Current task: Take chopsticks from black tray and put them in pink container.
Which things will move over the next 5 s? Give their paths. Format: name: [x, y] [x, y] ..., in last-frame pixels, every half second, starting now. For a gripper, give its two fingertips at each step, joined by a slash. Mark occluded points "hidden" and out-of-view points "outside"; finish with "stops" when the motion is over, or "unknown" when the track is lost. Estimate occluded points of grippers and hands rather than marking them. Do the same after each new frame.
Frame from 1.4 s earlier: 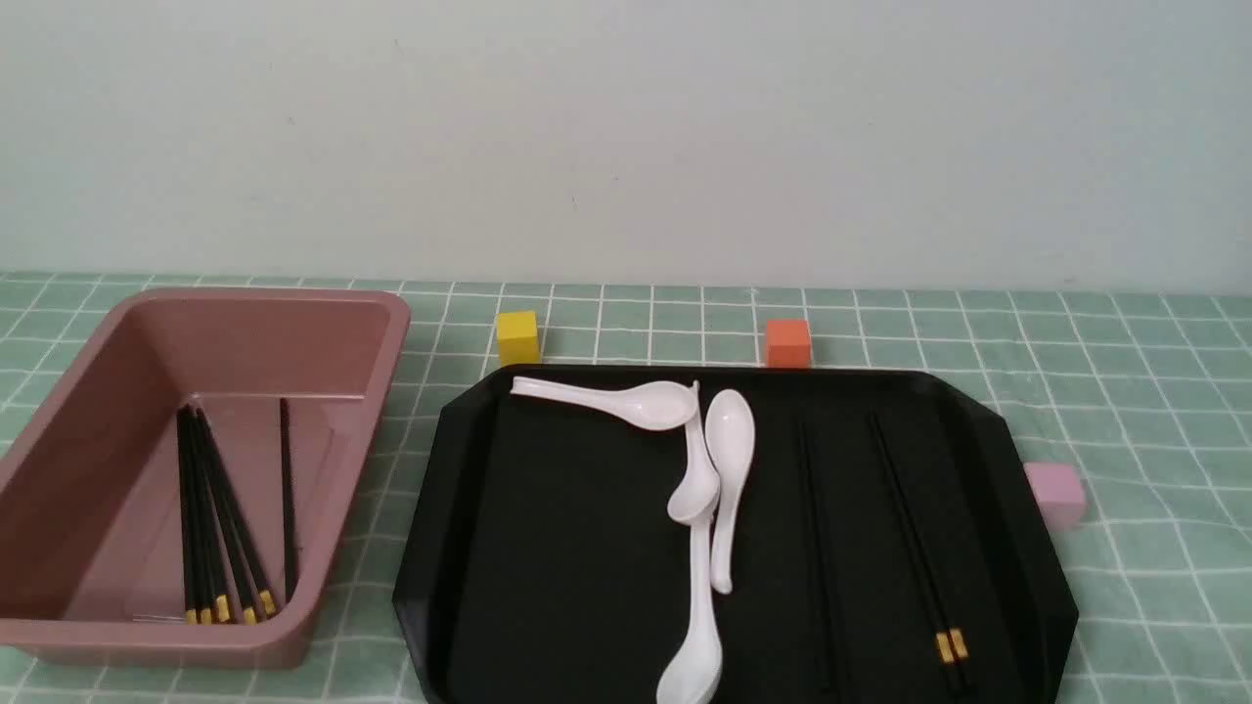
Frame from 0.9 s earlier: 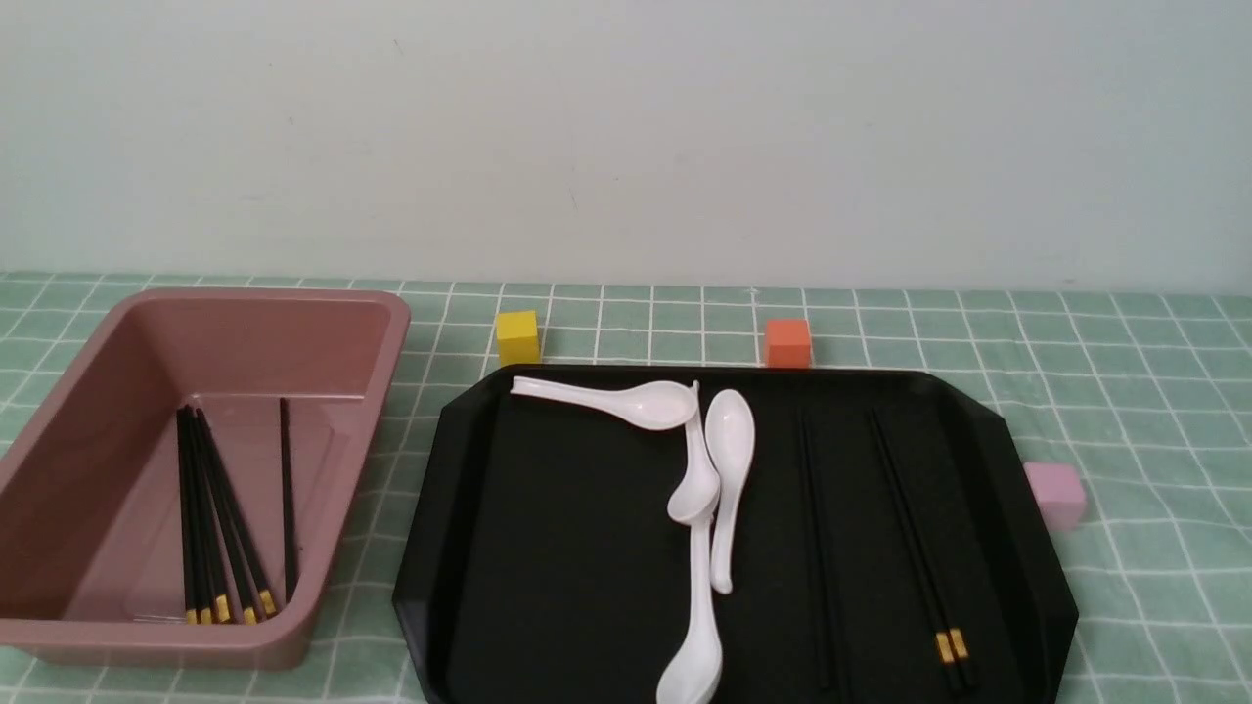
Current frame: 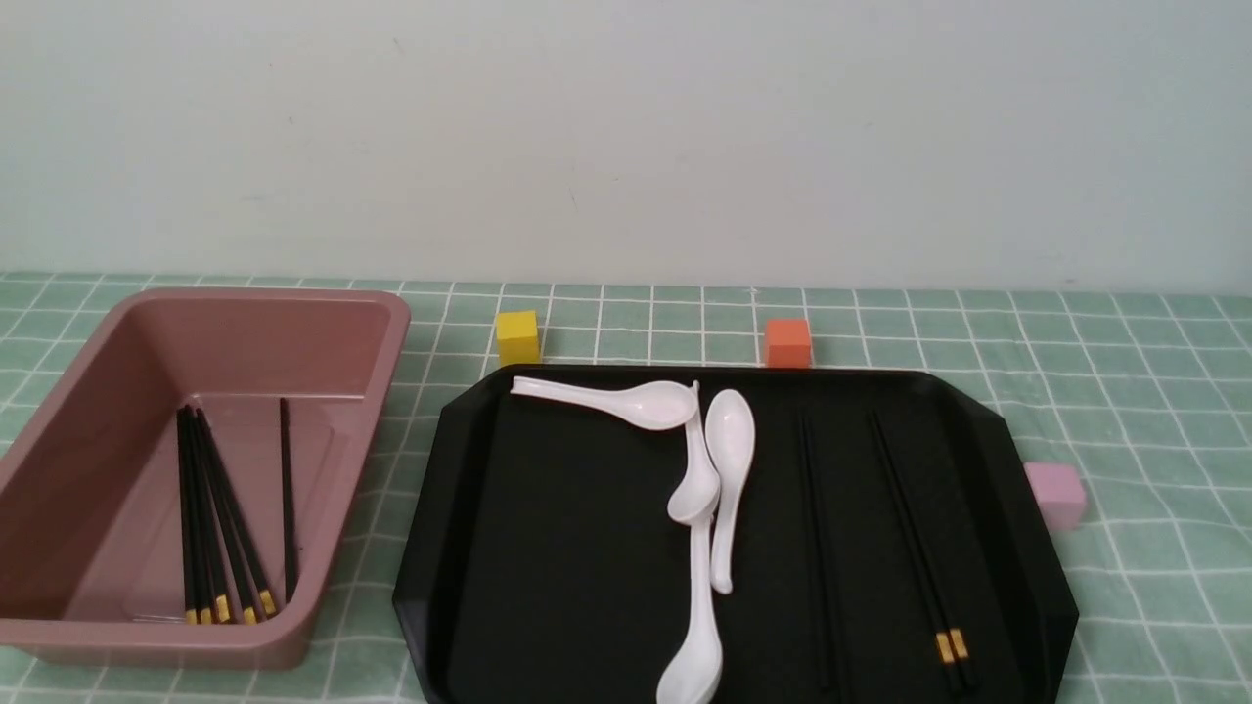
pair of black chopsticks: [818, 551] [818, 551] [818, 551] [818, 551] [818, 551] [818, 551] [794, 508] [736, 400] [602, 301] [234, 338] [247, 476]
robot's right gripper: outside outside outside outside [954, 681]/[961, 681] [802, 619]/[851, 613] [794, 647]/[845, 639] [835, 645]/[855, 642] [620, 391]/[642, 390] [211, 470]/[234, 465] [209, 521]/[264, 510]

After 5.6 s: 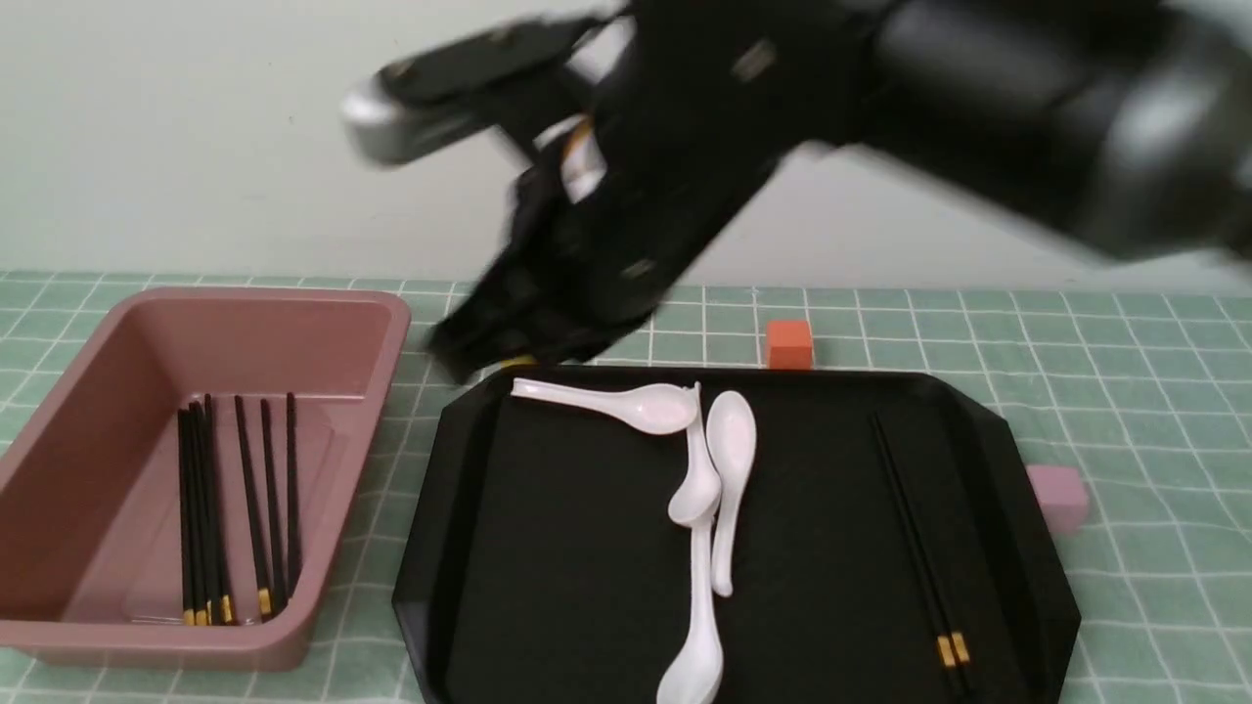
robot's right gripper: [534, 347]/[535, 346] [1167, 160]/[1167, 160] outside outside outside [1225, 620]/[1230, 614] outside outside stops

